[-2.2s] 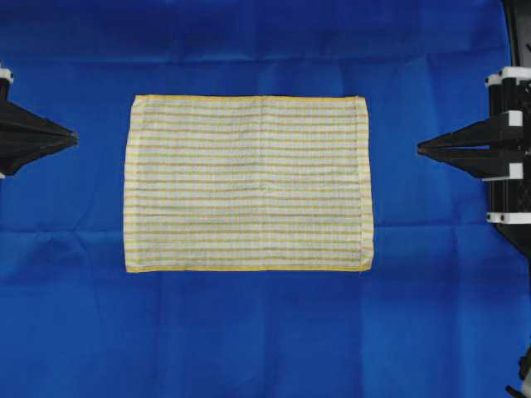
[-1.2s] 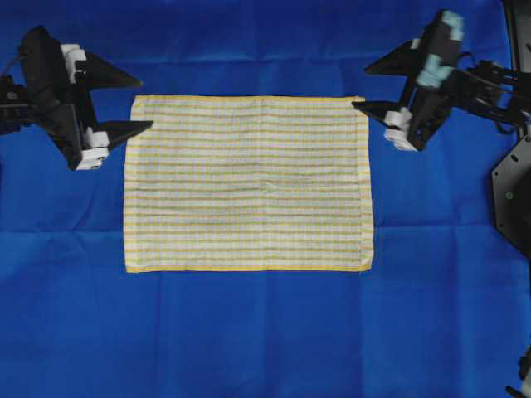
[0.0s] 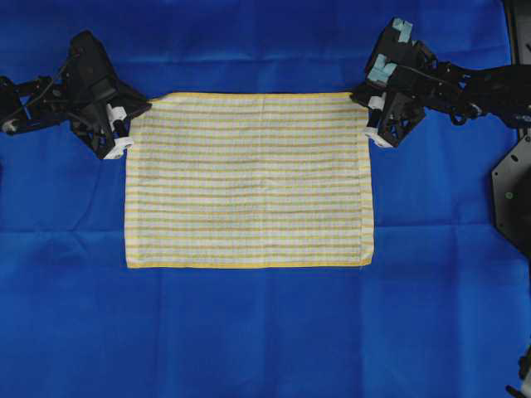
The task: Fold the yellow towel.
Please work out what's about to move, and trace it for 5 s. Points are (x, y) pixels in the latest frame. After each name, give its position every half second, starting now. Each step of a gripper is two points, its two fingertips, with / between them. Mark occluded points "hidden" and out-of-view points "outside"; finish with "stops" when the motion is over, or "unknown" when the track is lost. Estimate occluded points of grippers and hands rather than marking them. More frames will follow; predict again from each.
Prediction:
yellow striped towel: (249, 181) (249, 174) (249, 177) (249, 195) (248, 212) (247, 216) stops
robot's left gripper: (144, 102)/(147, 107) (142, 89)/(145, 94) (142, 98)/(145, 104) (147, 153)/(148, 159) (144, 215)/(144, 222) (138, 226)/(138, 232) (135, 236)/(135, 242) (135, 214)/(134, 257) (144, 159)/(149, 196) (141, 160)/(148, 193) (140, 178)/(141, 182)
robot's right gripper: (353, 96)/(357, 91) (354, 86)/(358, 80) (355, 94)/(359, 88) (357, 146)/(359, 139) (359, 208)/(360, 200) (360, 230)/(361, 222) (360, 240)/(361, 232) (354, 261)/(356, 223) (354, 203)/(365, 161) (352, 198)/(367, 160) (361, 187)/(363, 181)

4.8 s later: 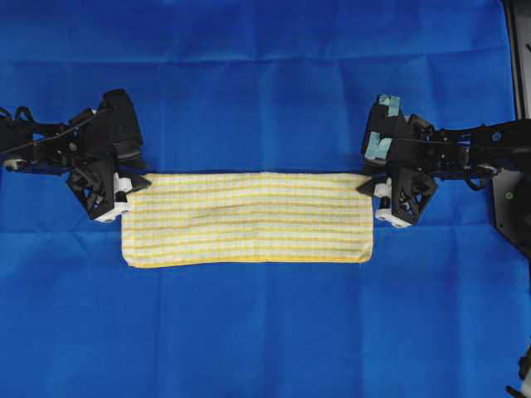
yellow striped towel: (246, 219) (245, 218) (251, 194) (262, 169) (275, 146) (302, 146) (329, 145) (324, 150) (305, 161) (293, 168) (285, 173)
robot's left gripper: (139, 168)/(144, 187) (137, 180)/(138, 184) (143, 175)/(144, 180) (154, 183)/(155, 188) (212, 245)/(211, 250) (317, 263)/(317, 268) (359, 259)/(359, 265) (349, 263)/(349, 268) (313, 266)/(313, 271) (280, 265)/(280, 270) (276, 251)/(275, 283)
robot's right gripper: (358, 191)/(366, 171) (360, 185)/(362, 179) (372, 166)/(374, 159) (363, 138)/(366, 131) (333, 43)/(338, 38) (322, 16)/(327, 11) (325, 13)/(329, 8) (328, 23)/(332, 18) (303, 33)/(307, 28) (272, 43)/(275, 38) (260, 53)/(272, 36)

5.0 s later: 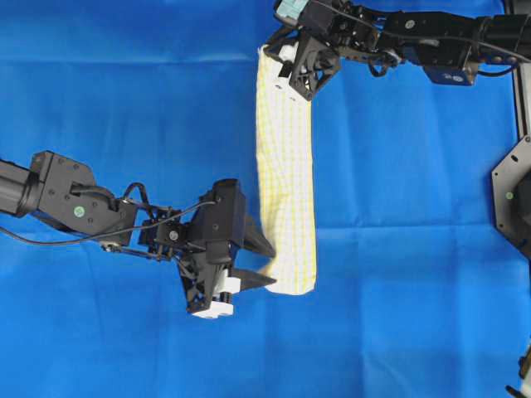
yellow striped towel: (286, 172) (269, 177) (269, 177) (269, 177) (269, 177) (269, 177) (269, 174) (270, 166) (271, 158) (271, 167) (271, 196)
robot's left gripper: (277, 252)/(276, 281) (234, 226)/(233, 275) (216, 146)/(223, 193) (221, 113)/(231, 166) (226, 58)/(245, 101) (224, 51)/(247, 87) (233, 59)/(241, 71) (237, 62)/(240, 67) (236, 43)/(239, 48) (239, 78)/(242, 84) (241, 158)/(242, 163)
robot's right gripper: (261, 52)/(271, 37) (260, 51)/(283, 16) (313, 69)/(334, 31) (318, 86)/(339, 43) (298, 75)/(322, 38) (291, 79)/(316, 48) (295, 70)/(304, 60) (296, 66)/(301, 61) (297, 42)/(302, 37) (304, 70)/(308, 65) (311, 143)/(314, 136)

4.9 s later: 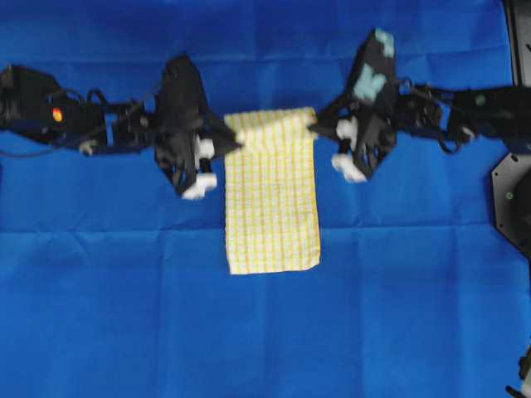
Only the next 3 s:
yellow striped towel: (271, 192) (271, 211) (271, 212) (270, 214) (270, 216) stops
robot's left gripper: (240, 142)/(242, 148) (239, 221)/(240, 227) (240, 241)/(240, 248) (238, 244)/(239, 251) (233, 202)/(235, 244) (186, 186)/(182, 232) (127, 171)/(120, 219)
robot's right gripper: (310, 128)/(313, 121) (309, 196)/(311, 188) (305, 227)/(306, 219) (304, 237)/(305, 229) (302, 258)/(304, 209) (372, 236)/(364, 179) (418, 224)/(409, 169)

